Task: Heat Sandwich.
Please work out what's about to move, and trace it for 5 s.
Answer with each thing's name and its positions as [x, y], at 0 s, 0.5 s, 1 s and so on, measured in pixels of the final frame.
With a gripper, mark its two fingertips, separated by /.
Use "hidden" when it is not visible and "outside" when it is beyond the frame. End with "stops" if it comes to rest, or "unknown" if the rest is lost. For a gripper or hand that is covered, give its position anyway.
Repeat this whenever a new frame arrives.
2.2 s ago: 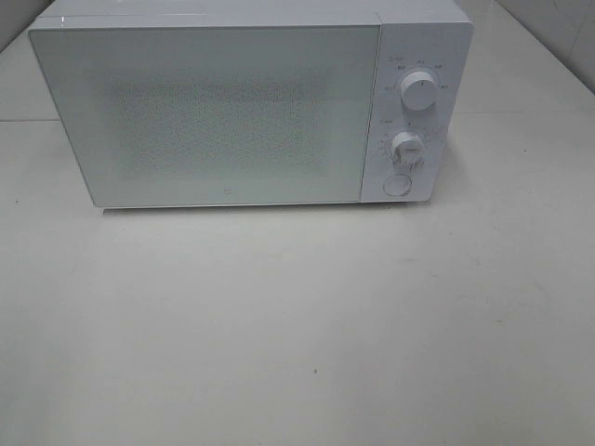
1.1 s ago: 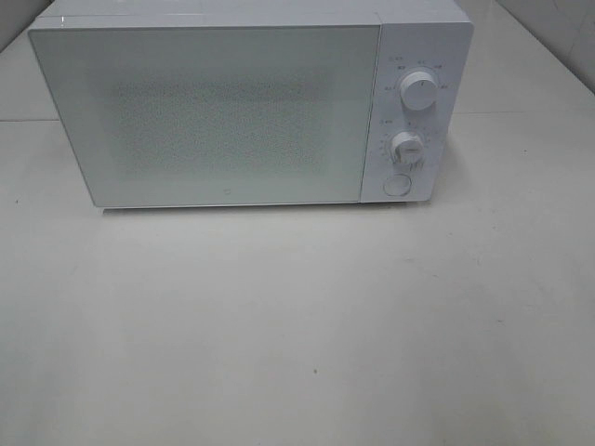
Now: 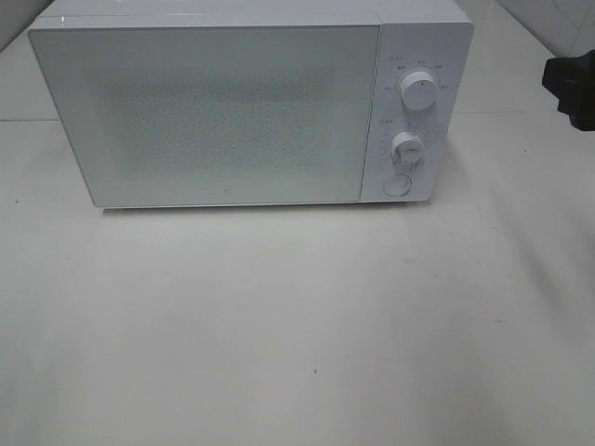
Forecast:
black robot gripper: [549, 63]/[554, 61] [515, 107]/[522, 106] [484, 153]/[491, 151] [445, 193]/[453, 191] [434, 205]/[442, 204] [445, 191]/[452, 189] [461, 191]/[465, 186] [461, 225]/[462, 219] [451, 221]/[452, 214] [424, 210]/[425, 204] [401, 199]/[402, 193]

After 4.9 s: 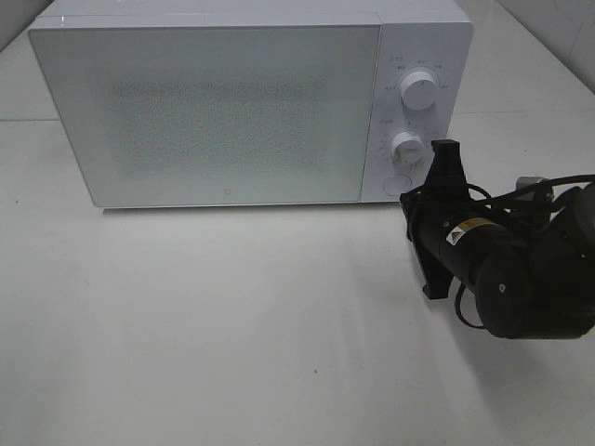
white microwave door: [214, 117] [214, 117] [214, 117] [214, 117] [209, 128] [177, 178] [129, 205] [123, 209] stops
black robot gripper: [403, 202]/[403, 195] [397, 190]/[398, 184] [397, 188]/[397, 183] [396, 187]/[397, 182] [395, 185]/[396, 180] [395, 185]/[396, 180] [395, 185]/[396, 180] [394, 185]/[395, 179] [391, 198]/[391, 192] [389, 242]/[384, 237] [390, 252]/[380, 248]

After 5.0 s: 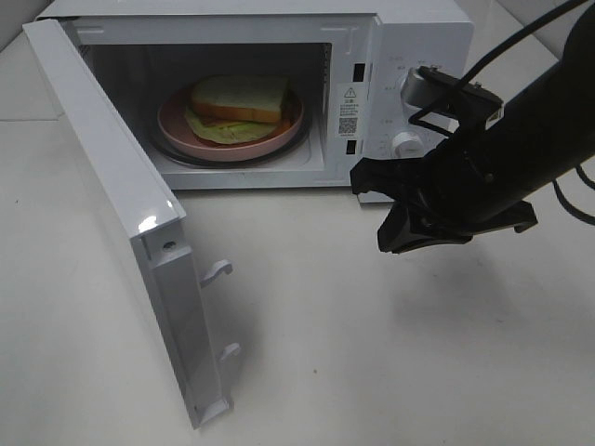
black robot gripper: [390, 252]/[380, 248] [406, 254]/[396, 243] [414, 252]/[403, 236] [420, 249]/[410, 226] [431, 263]/[418, 201] [409, 246]/[396, 178] [356, 212]/[345, 148] [304, 188]/[297, 130] [271, 182]/[266, 126] [251, 175]/[248, 125] [245, 180]/[243, 135]

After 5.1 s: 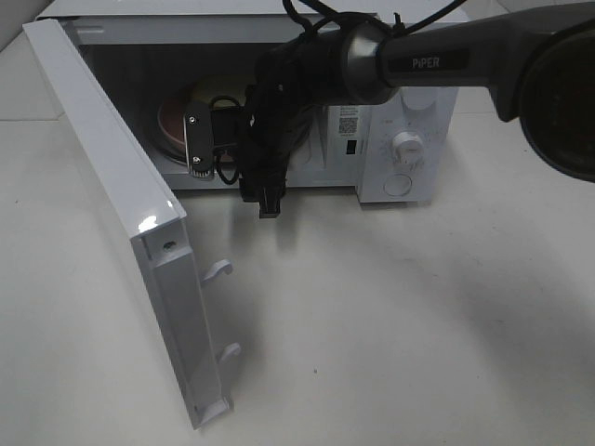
pink plate: [231, 123] [238, 124] [243, 127] [246, 131] [246, 137] [242, 143] [252, 145] [284, 155] [341, 184] [408, 204] [488, 194]
sandwich with lettuce: [237, 109] [243, 110] [248, 113] [251, 117] [250, 123] [246, 128] [257, 129] [289, 138] [347, 167] [413, 187] [495, 178]
black robot gripper: [244, 181]/[243, 138] [246, 163]/[245, 151] [252, 163]/[251, 154] [260, 165]/[258, 157] [268, 169]/[265, 161] [278, 172]/[274, 164] [300, 174]/[297, 165] [342, 187]/[338, 178] [408, 226]/[404, 215] [480, 251]/[476, 239] [542, 245]/[540, 234]

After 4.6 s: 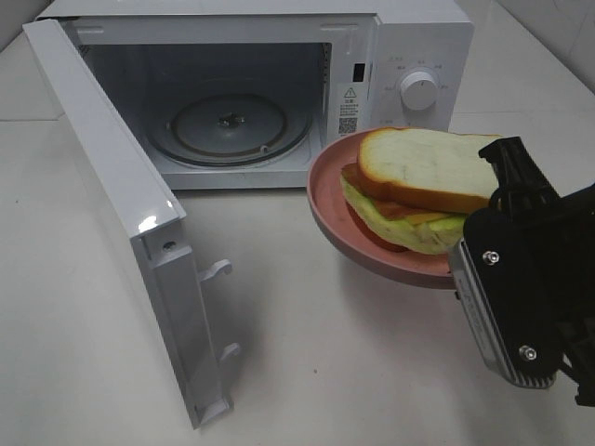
pink plate: [423, 206] [505, 191] [569, 200] [588, 228] [593, 243] [593, 250] [593, 265] [593, 271] stops
sandwich with lettuce: [428, 190] [511, 175] [590, 186] hidden hidden hidden hidden hidden hidden hidden hidden
black robot gripper: [496, 254]/[491, 242] [553, 242]/[552, 231] [593, 243]/[593, 233] [593, 262]/[593, 253] [593, 270]/[593, 261] [593, 273]/[593, 265] [593, 289]/[593, 282] [593, 302]/[593, 295] [588, 308]/[593, 300] [566, 306]/[593, 285] [543, 299]/[593, 269]

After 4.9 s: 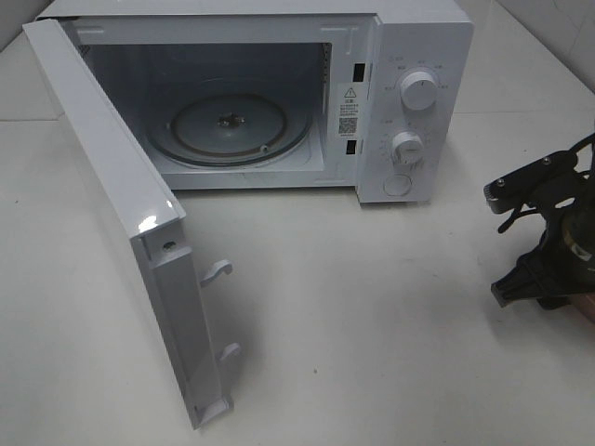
black robot gripper: [549, 305]/[593, 273] [519, 277]/[583, 252] outside outside outside outside outside outside outside outside outside

